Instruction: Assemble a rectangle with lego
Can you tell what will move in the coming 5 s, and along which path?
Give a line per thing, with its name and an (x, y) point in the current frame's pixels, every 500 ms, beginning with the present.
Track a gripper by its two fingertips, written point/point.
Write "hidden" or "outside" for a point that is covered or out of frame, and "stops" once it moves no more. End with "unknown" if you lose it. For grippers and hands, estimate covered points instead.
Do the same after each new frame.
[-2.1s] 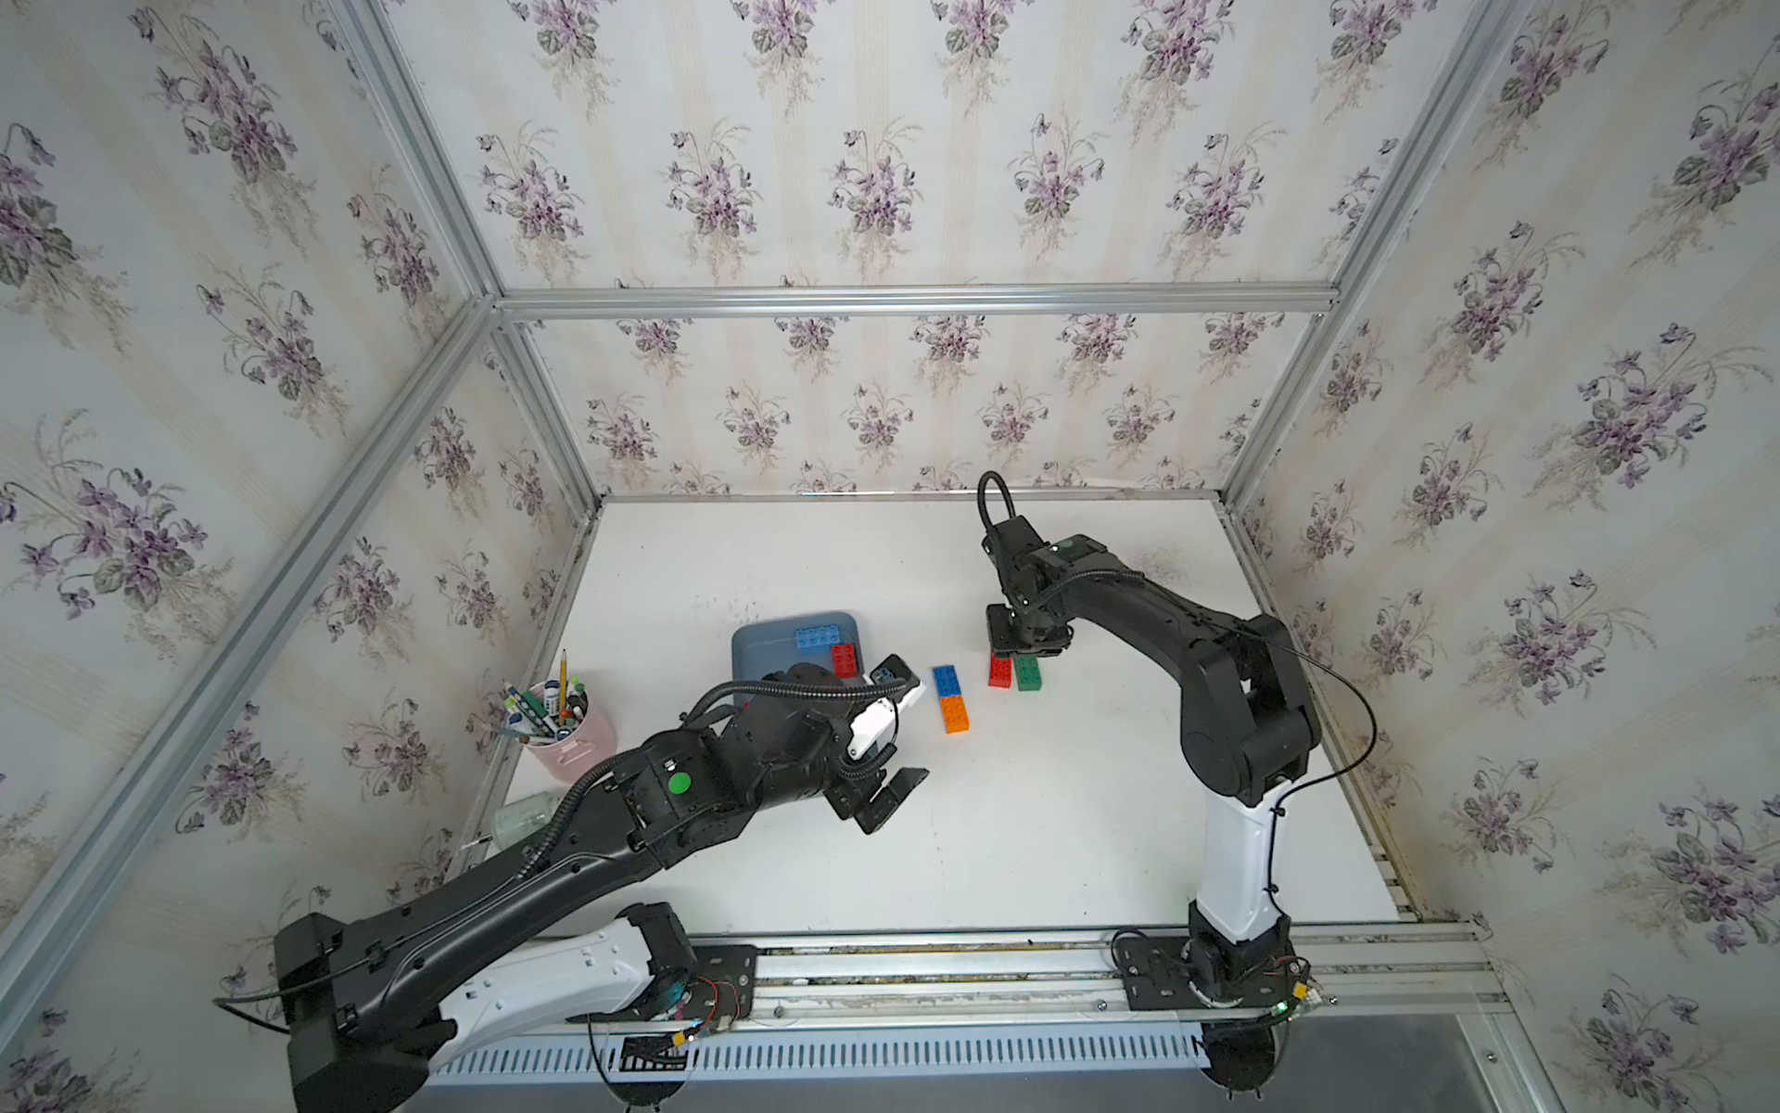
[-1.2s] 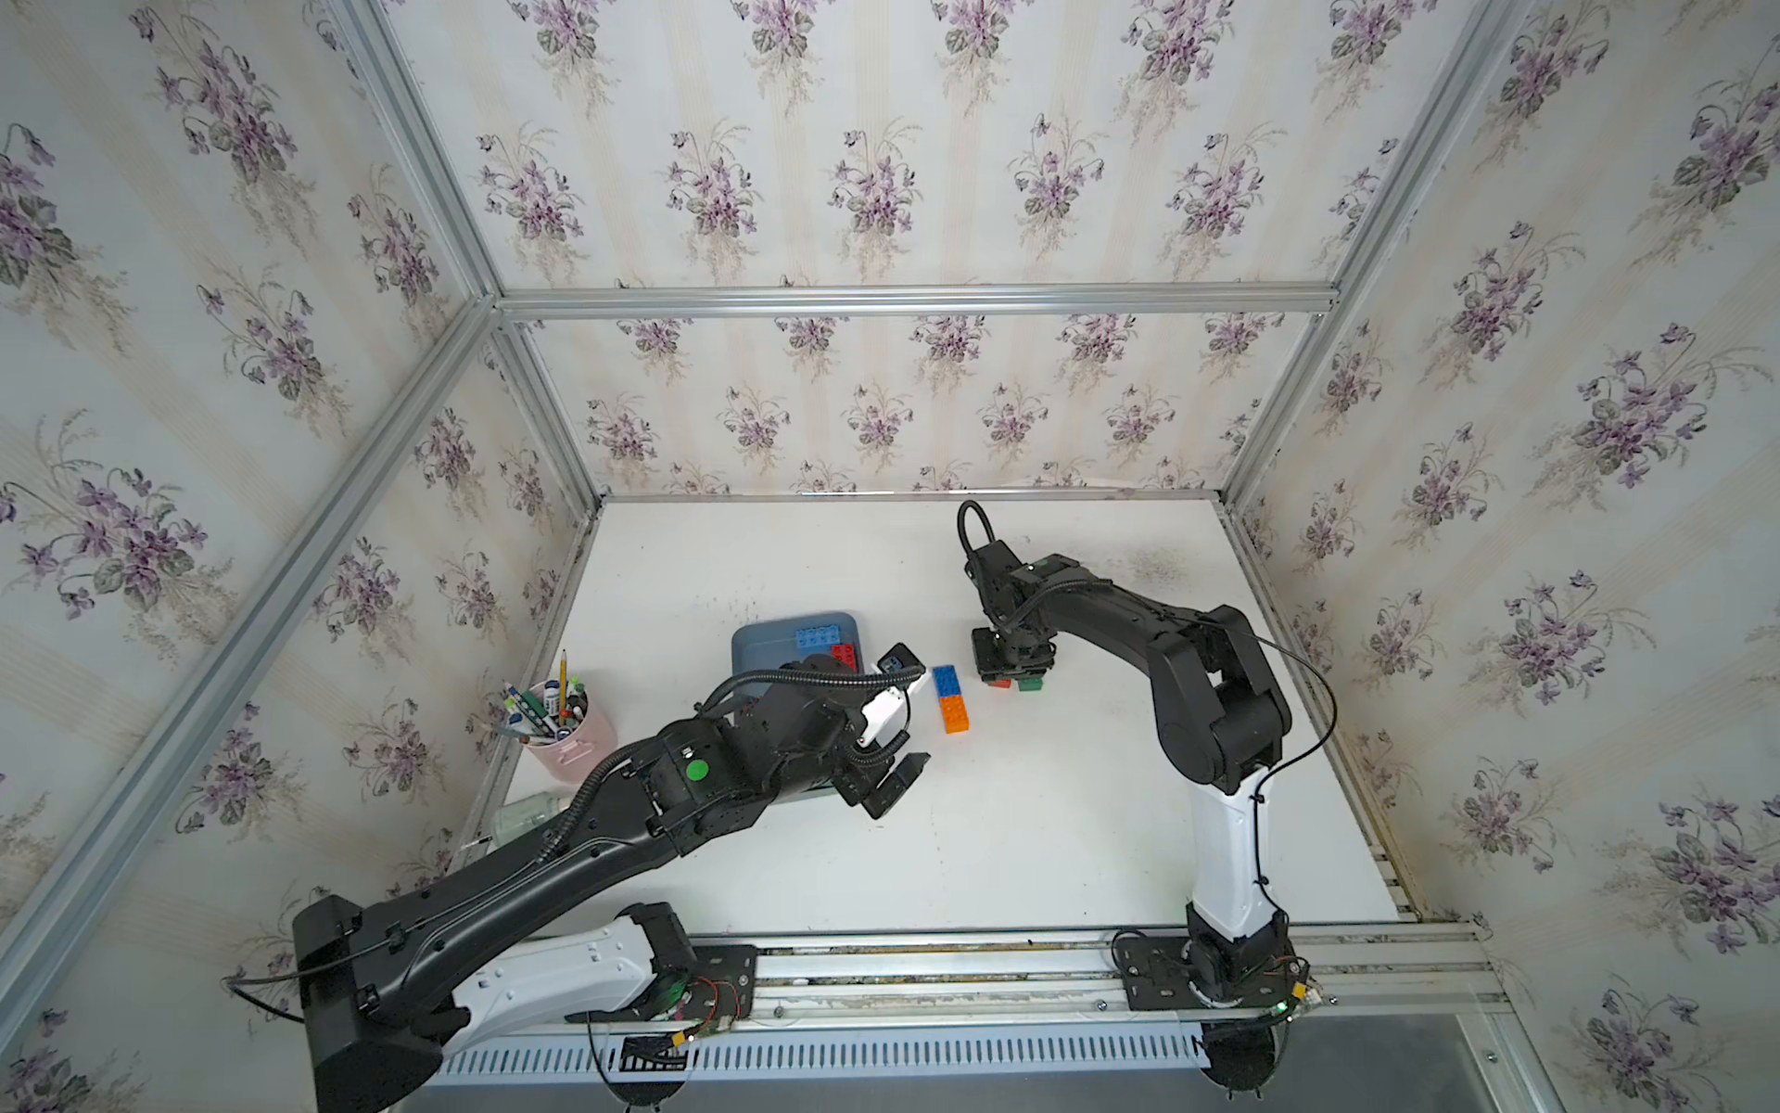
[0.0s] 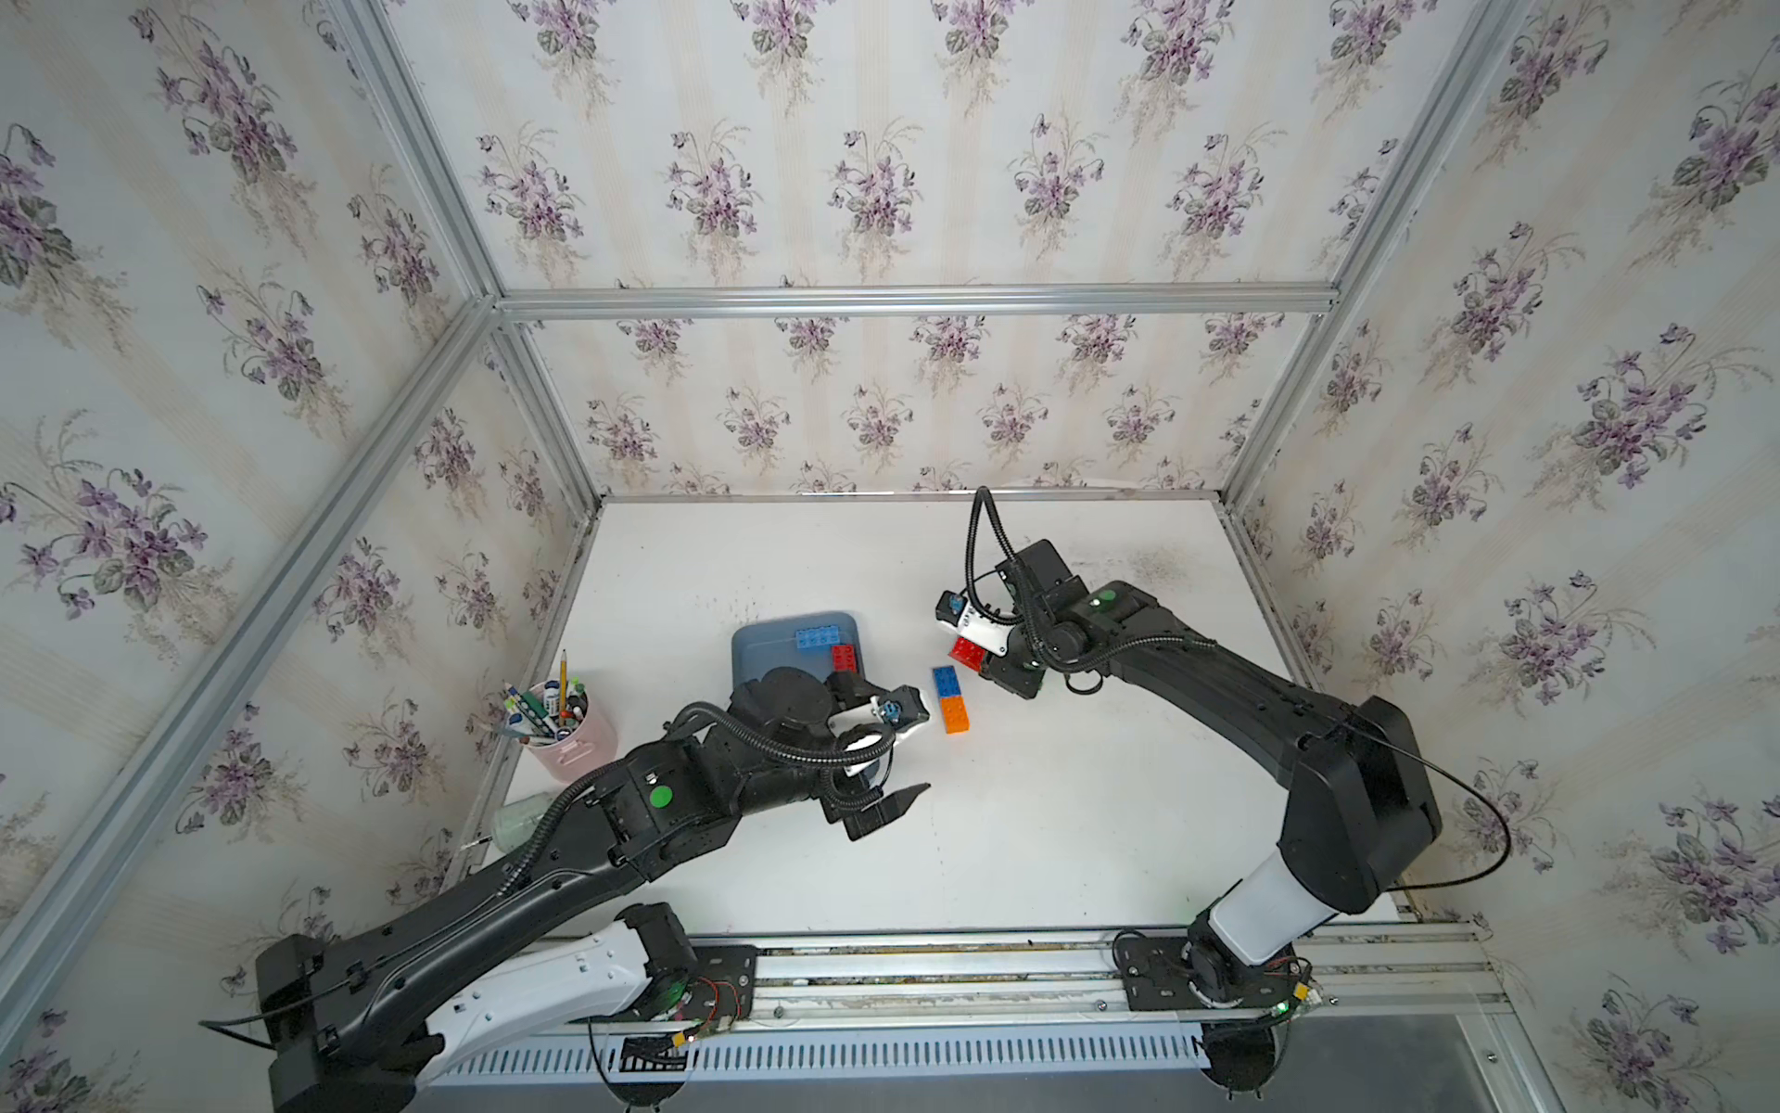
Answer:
red lego brick: (971, 654) (973, 683) (960, 703) (948, 721) (952, 722) (953, 717) (953, 710) (964, 682) stops
robot's left gripper: (890, 698)/(925, 785) (914, 688)/(931, 762) (928, 685)/(939, 741) (933, 696)/(940, 744) (935, 707)/(939, 732) (933, 698)/(939, 726) (928, 700)/(935, 728) (945, 687)/(955, 712) (946, 666)/(958, 691) stops
robot's right gripper: (985, 671)/(992, 654) (990, 696)/(993, 676) (975, 724)/(975, 701) (963, 728)/(962, 705) (965, 733)/(963, 711) (966, 724)/(966, 697) (964, 688)/(971, 650) (1010, 566)/(1066, 535) (984, 625)/(1033, 620) (954, 684)/(999, 671) (939, 680)/(981, 666)

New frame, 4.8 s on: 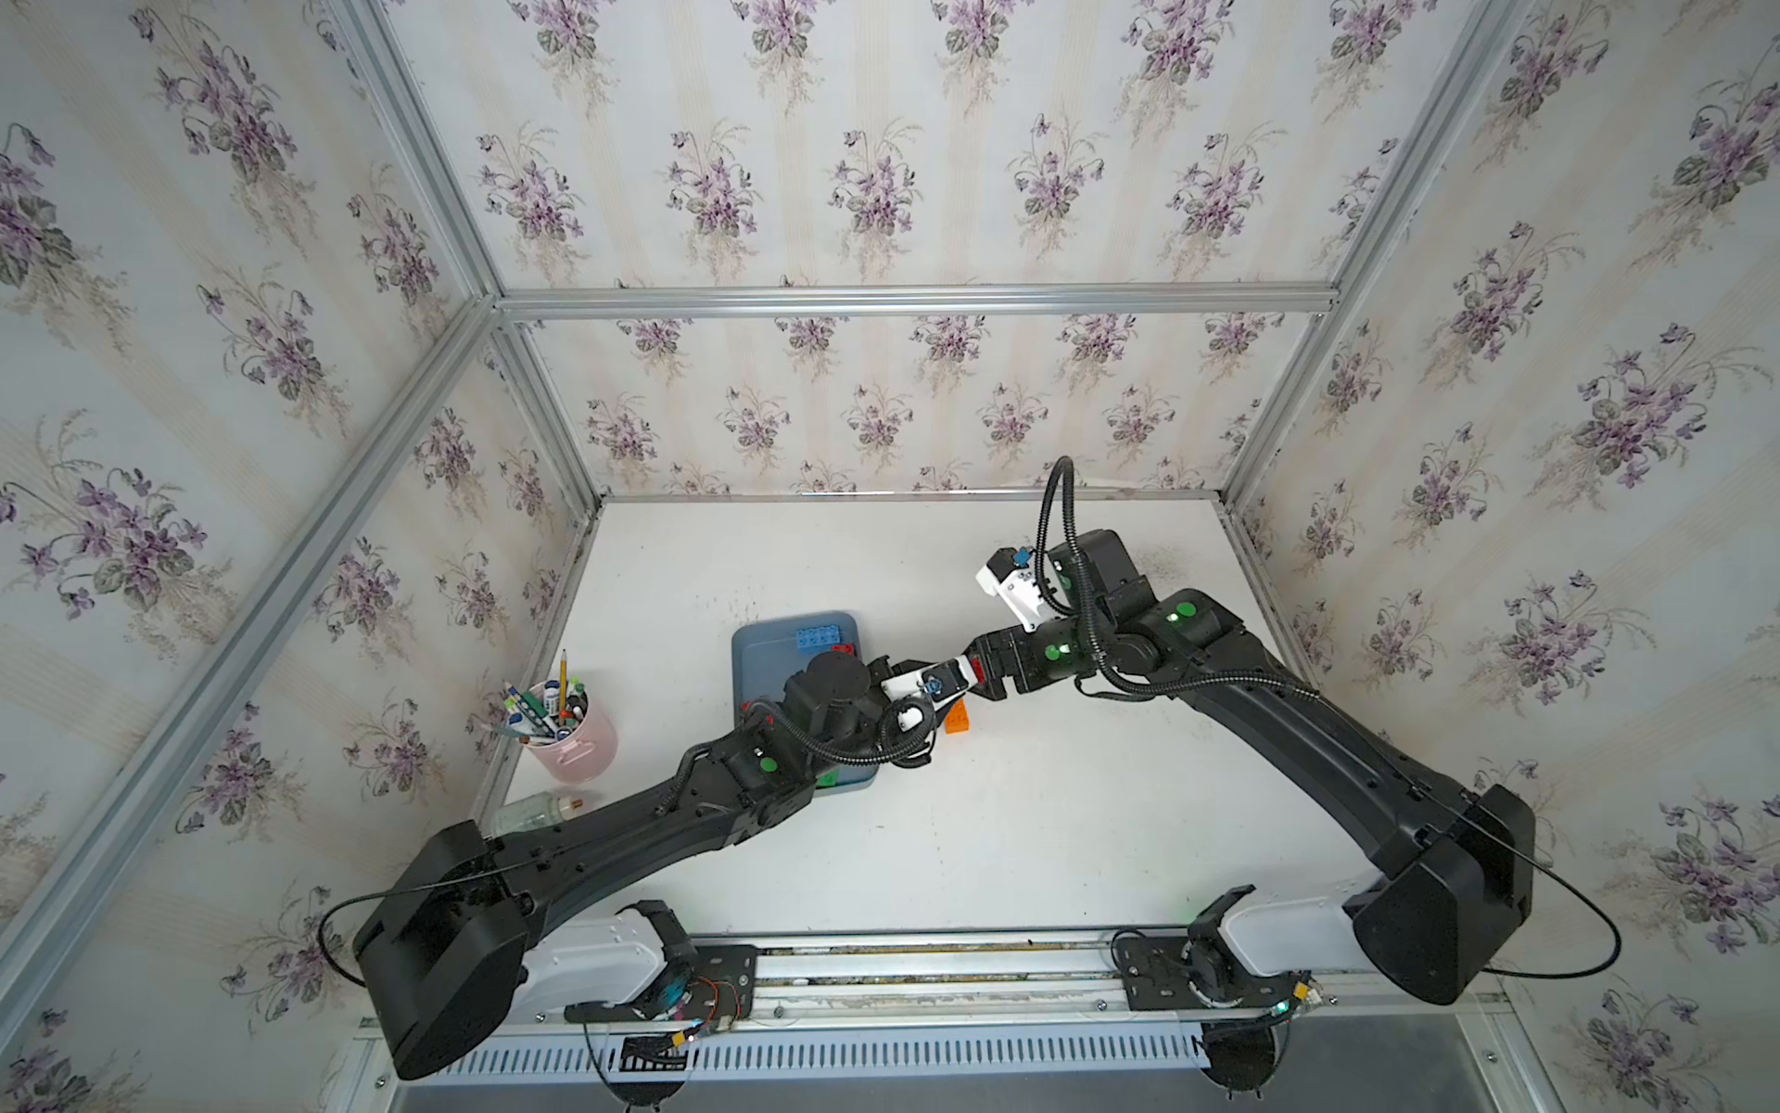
robot's left gripper: (949, 668)/(961, 693) (949, 668)/(960, 692) (930, 650)/(960, 711) (817, 644)/(873, 721) (811, 674)/(867, 747) stops

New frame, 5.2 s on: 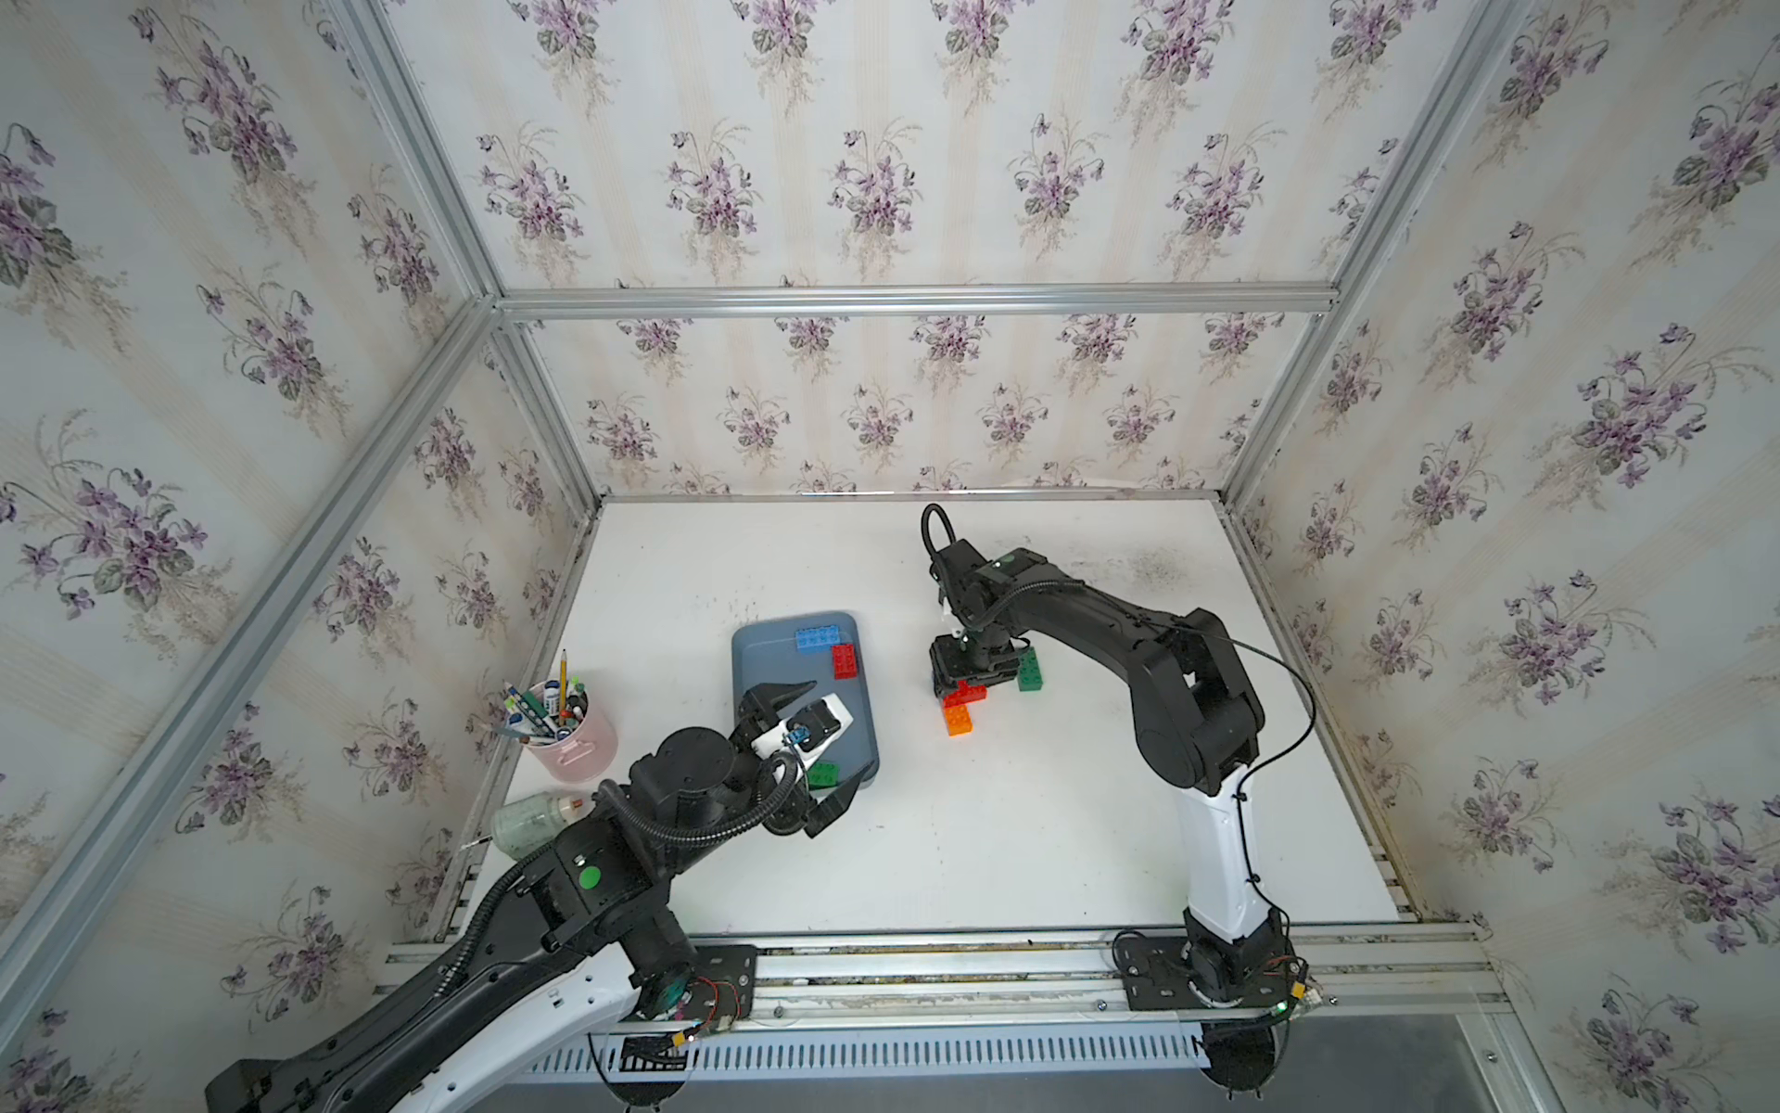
robot's left gripper: (818, 686)/(871, 761) (818, 686)/(871, 761) (817, 686)/(871, 761) (817, 686)/(870, 761) (813, 684)/(867, 760) (812, 684)/(867, 760) (813, 684)/(867, 760) (828, 676)/(878, 756) (914, 671)/(952, 755) stops
robot's right gripper: (942, 694)/(978, 688) (943, 693)/(979, 688) (942, 695)/(978, 690) (944, 693)/(981, 686) (954, 690)/(991, 683) (954, 693)/(991, 686) (951, 694)/(1003, 683) (993, 621)/(1041, 621) (1023, 655)/(1063, 659) (1015, 665)/(1046, 668) (1022, 662)/(1039, 663)

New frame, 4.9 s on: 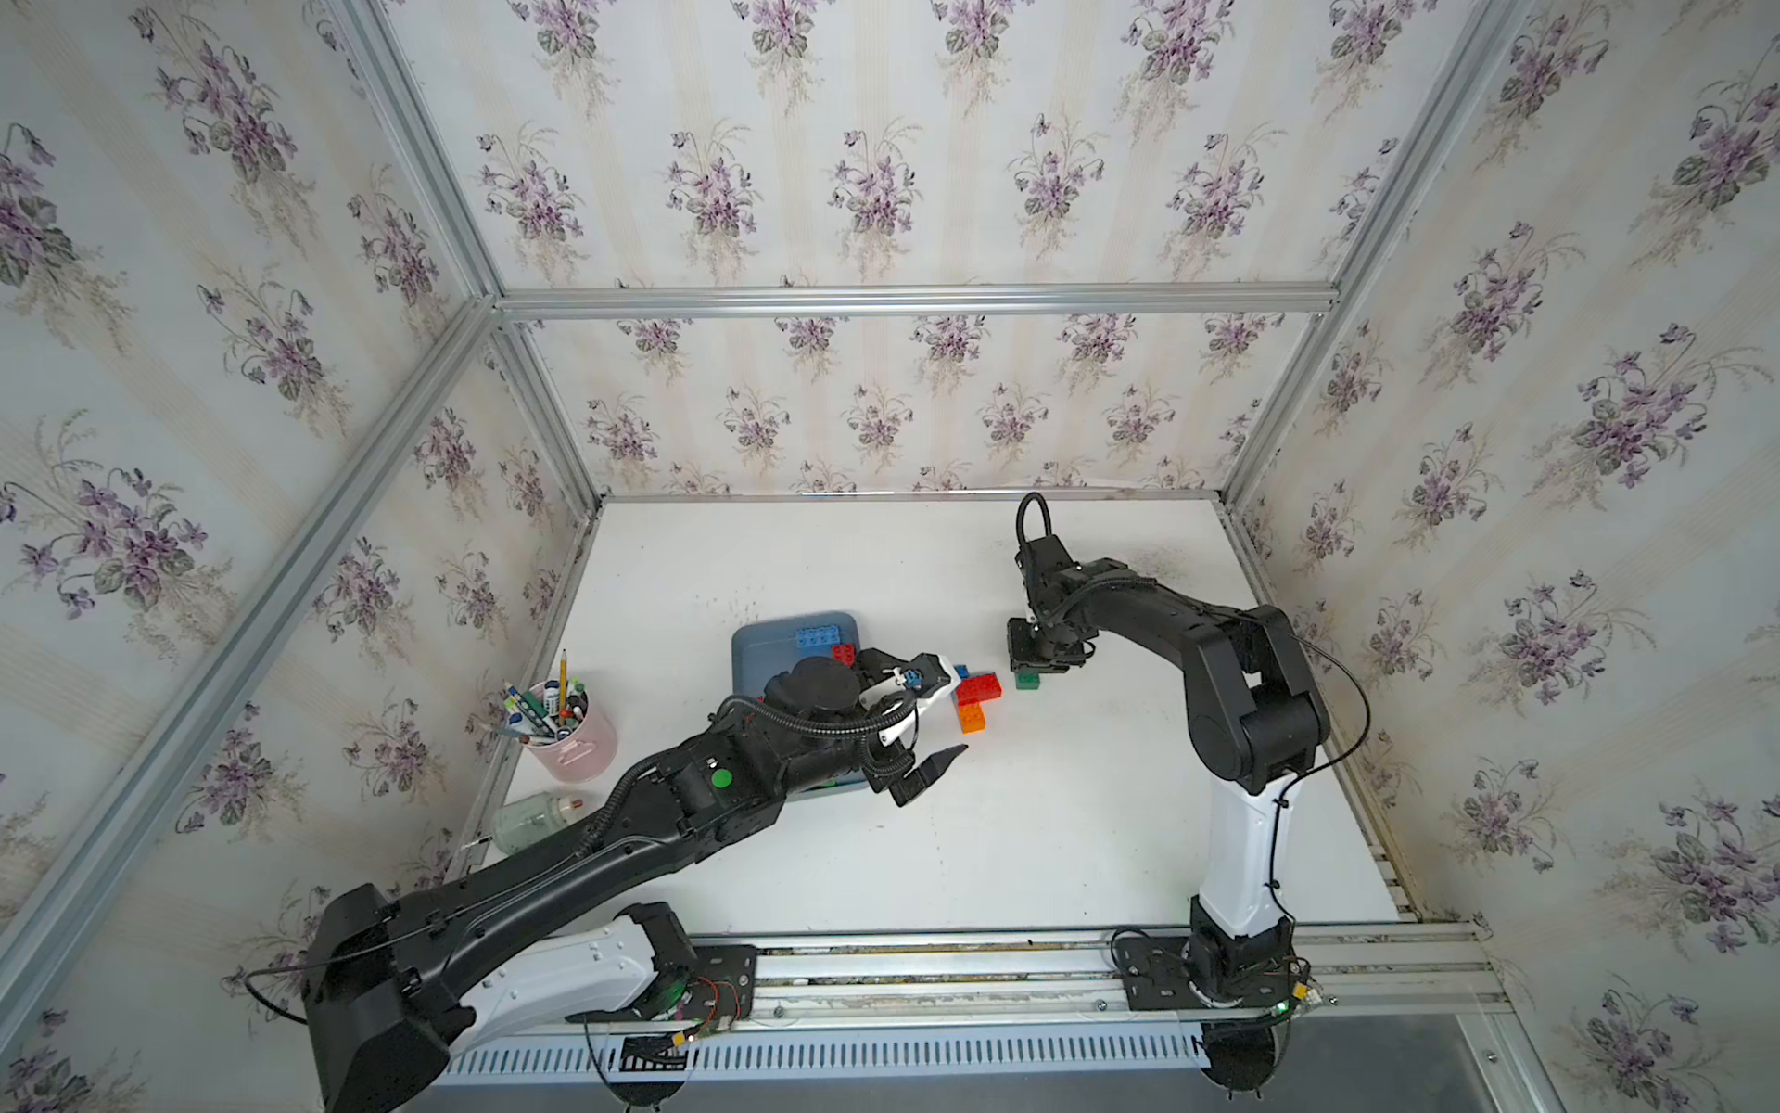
green lego brick: (1026, 668) (1023, 640) (999, 676) (985, 696) (987, 693) (957, 673) (959, 724) (953, 746) stops
robot's left gripper: (919, 670)/(963, 747) (939, 675)/(974, 755) (950, 655)/(990, 729) (951, 656)/(987, 719) (951, 658)/(988, 723) (908, 685)/(932, 768) (910, 715)/(926, 791) (922, 713)/(935, 773) (931, 734)/(939, 779) stops
robot's right gripper: (1018, 668)/(1034, 669) (1010, 635)/(1028, 636) (984, 665)/(1001, 664) (968, 691)/(984, 687) (972, 688)/(988, 683) (955, 689)/(966, 677) (963, 742)/(962, 719) (955, 761)/(952, 738) (950, 767)/(947, 744) (949, 772)/(945, 749) (953, 777)/(948, 734)

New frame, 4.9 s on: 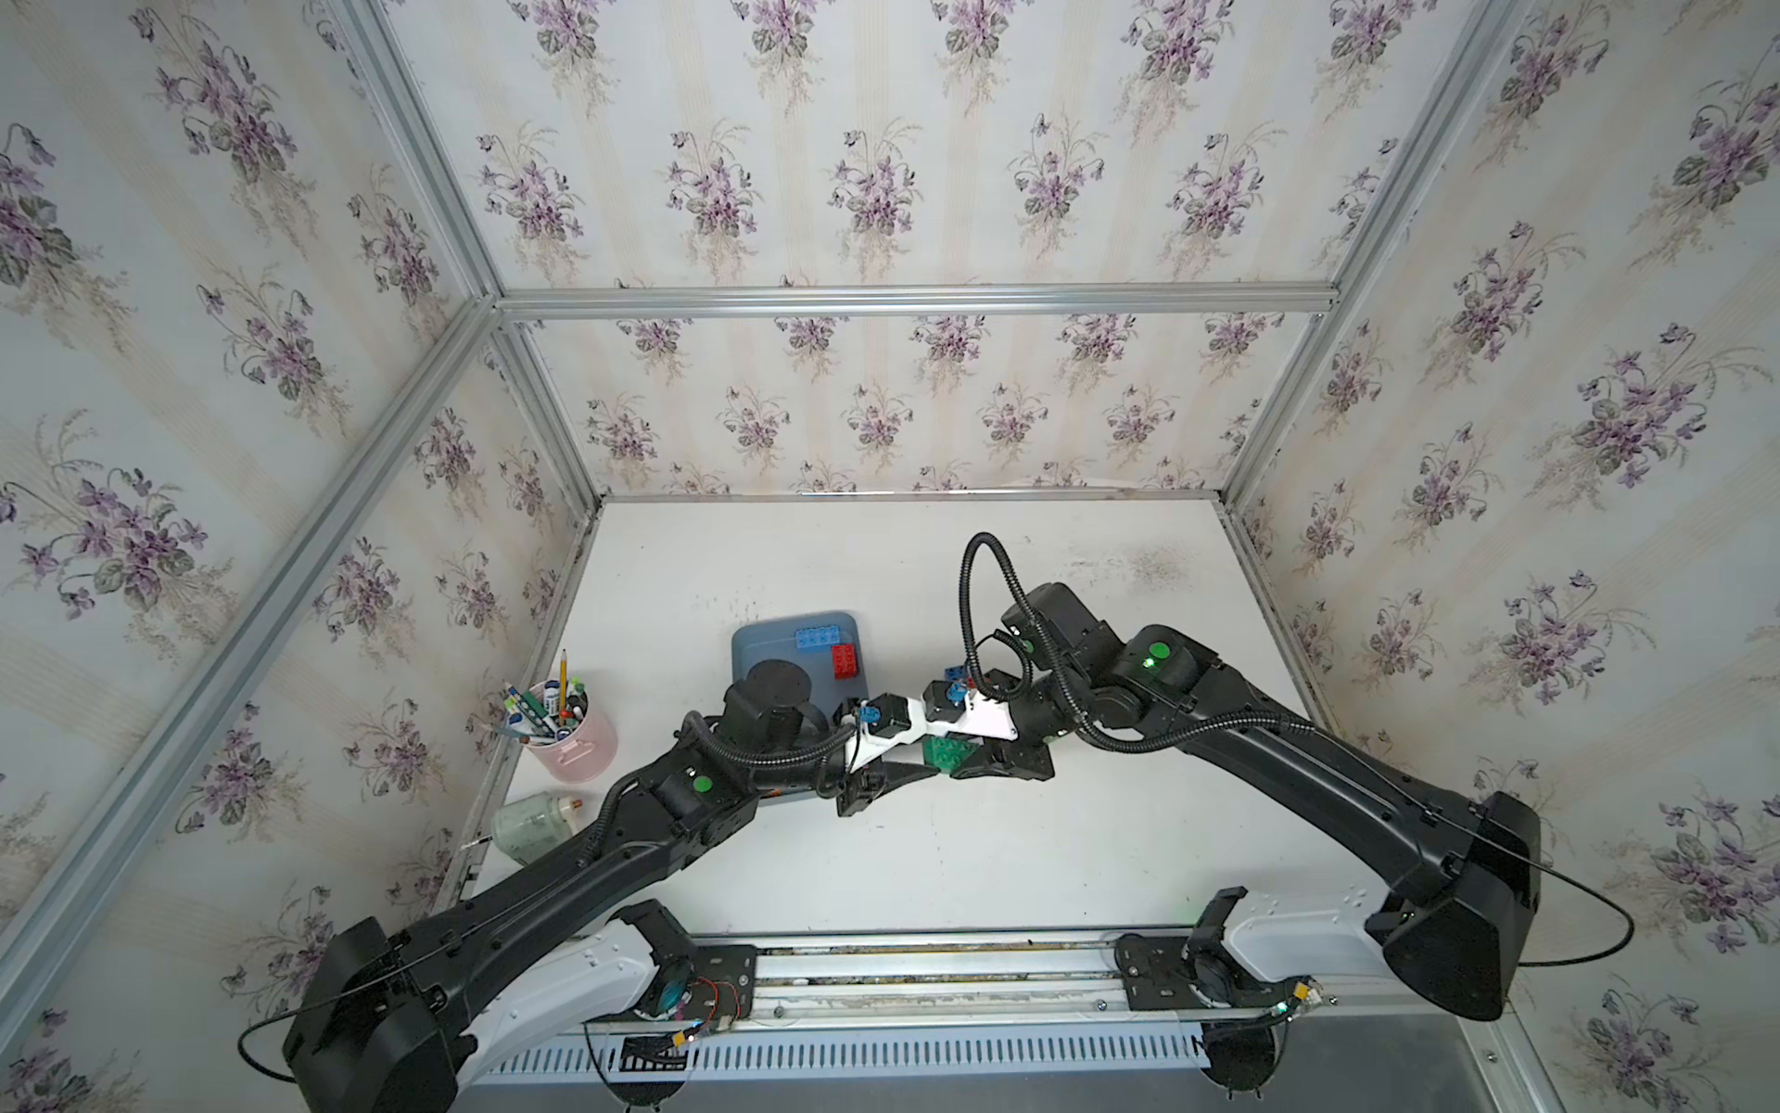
green lego brick: (948, 751) (944, 741) (938, 722) (934, 712) (933, 709) (930, 702) hidden hidden hidden hidden hidden
robot's left gripper: (935, 744)/(939, 773) (929, 736)/(934, 765) (915, 709)/(924, 737) (912, 701)/(922, 729) (911, 699)/(922, 727) (908, 696)/(922, 732) (868, 670)/(907, 755) (881, 688)/(916, 772) stops
robot's right gripper: (951, 776)/(946, 745) (966, 772)/(971, 682) (1009, 624)/(1047, 614) (936, 686)/(977, 683) (901, 708)/(942, 701) (907, 711)/(939, 704) (955, 709)/(995, 698) (964, 730)/(1001, 715) (964, 715)/(1001, 701) stops

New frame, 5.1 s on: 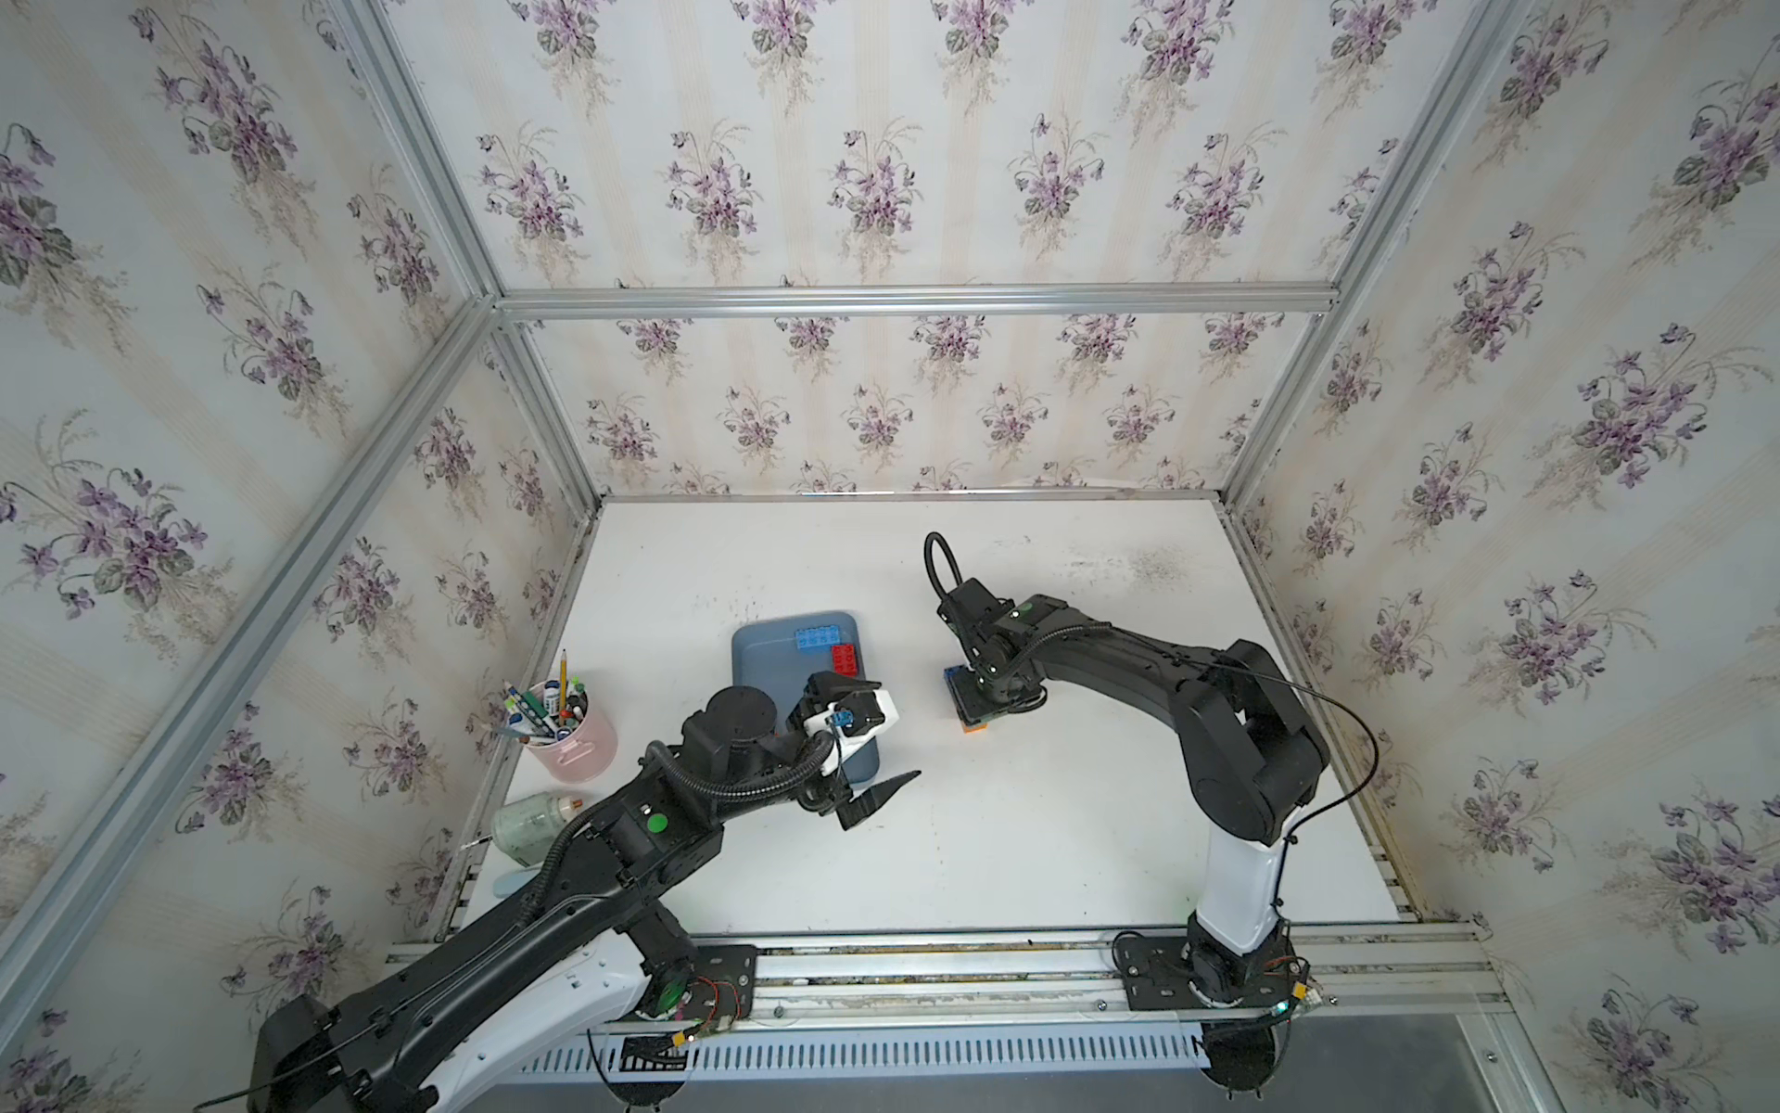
robot's left gripper: (882, 689)/(917, 772) (881, 689)/(917, 772) (881, 689)/(916, 772) (881, 689)/(916, 773) (881, 689)/(916, 773) (844, 650)/(901, 716) (765, 624)/(833, 630) (799, 660)/(839, 651) (819, 665)/(857, 654) (816, 662)/(854, 651) (812, 643)/(853, 634)
robot's right gripper: (966, 713)/(1003, 699) (967, 709)/(1004, 696) (967, 709)/(1003, 696) (967, 711)/(1003, 697) (962, 703)/(1010, 683) (973, 641)/(1024, 628) (941, 626)/(984, 615) (983, 632)/(1029, 625) (999, 630)/(1046, 625) stops

